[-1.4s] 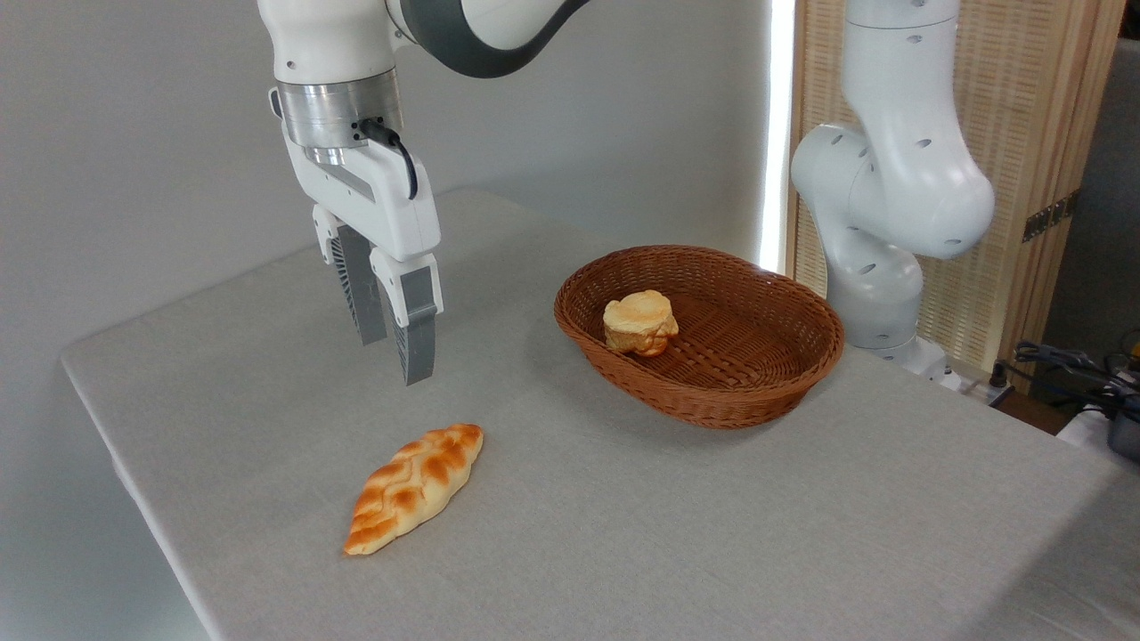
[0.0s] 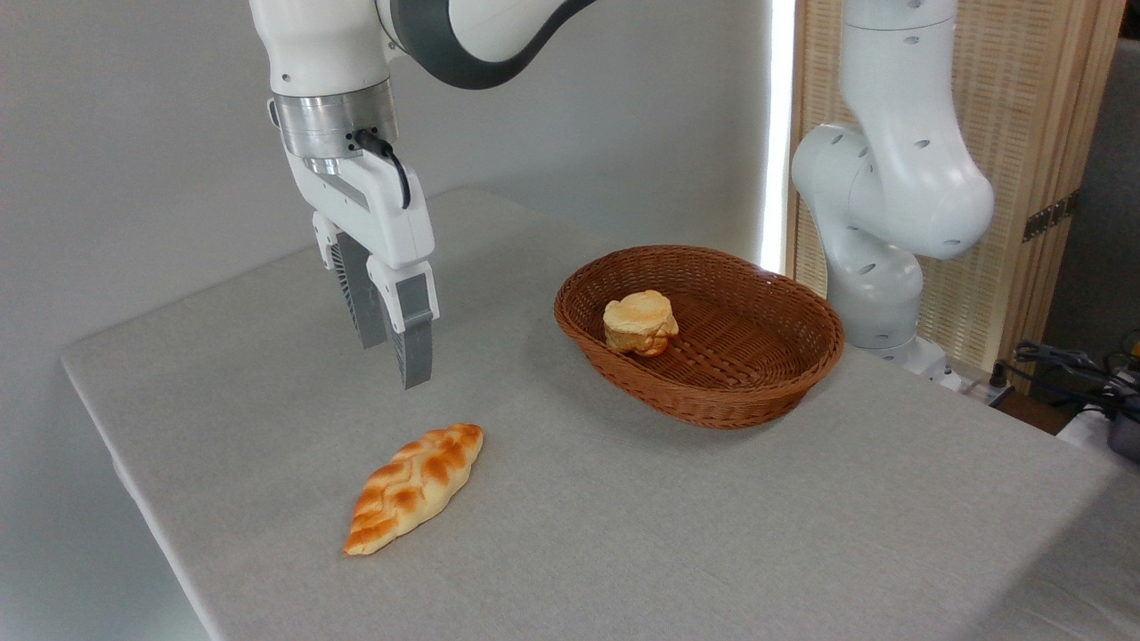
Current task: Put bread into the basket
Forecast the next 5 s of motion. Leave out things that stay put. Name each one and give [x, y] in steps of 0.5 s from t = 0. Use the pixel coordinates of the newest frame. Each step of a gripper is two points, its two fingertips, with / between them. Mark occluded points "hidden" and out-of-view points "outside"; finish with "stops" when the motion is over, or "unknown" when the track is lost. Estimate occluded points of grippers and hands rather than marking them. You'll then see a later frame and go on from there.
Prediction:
robot gripper: [374, 344]/[417, 383] [374, 344]/[417, 383] [374, 344]/[417, 384] [378, 357]/[422, 398] [382, 374]/[428, 415] [388, 415]/[435, 458] [394, 463]/[442, 507] stops

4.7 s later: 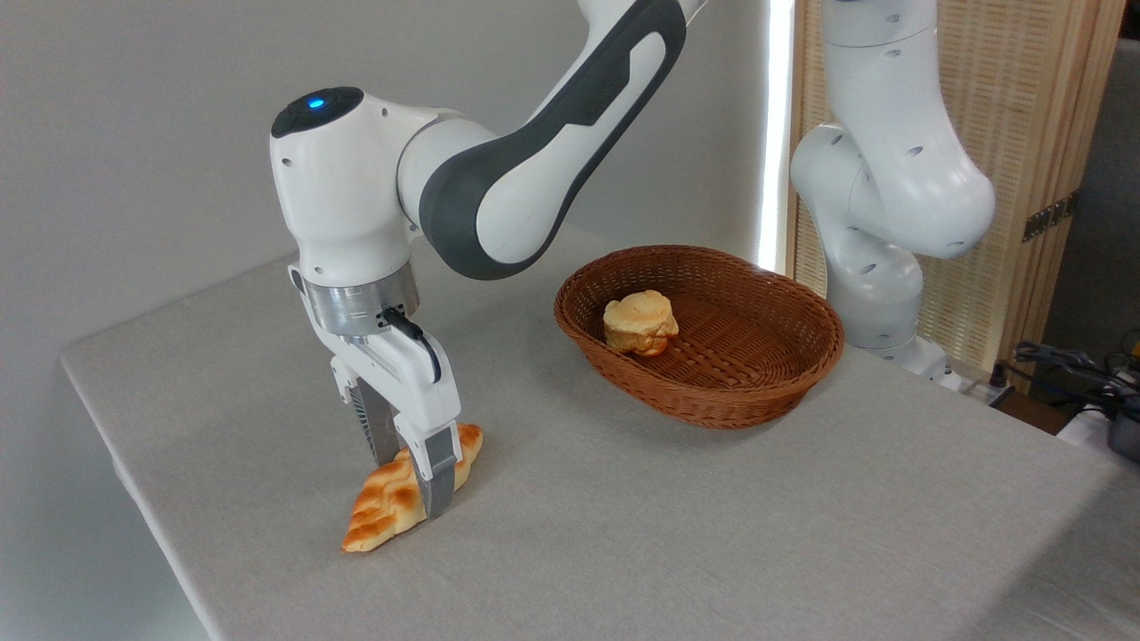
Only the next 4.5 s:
braided bread loaf: [411, 486] [411, 486] [411, 486] [405, 430] [454, 366] [541, 320] [627, 274] [657, 298] [686, 322] [698, 331]
robot gripper: [390, 467]/[438, 513] [390, 467]/[438, 513] [397, 475]/[429, 502] [391, 415]/[424, 442] [439, 352]/[472, 375] [524, 308]/[556, 330] [609, 265]/[639, 285] [571, 265]/[605, 289] [532, 264]/[571, 294] [460, 286]/[504, 322]

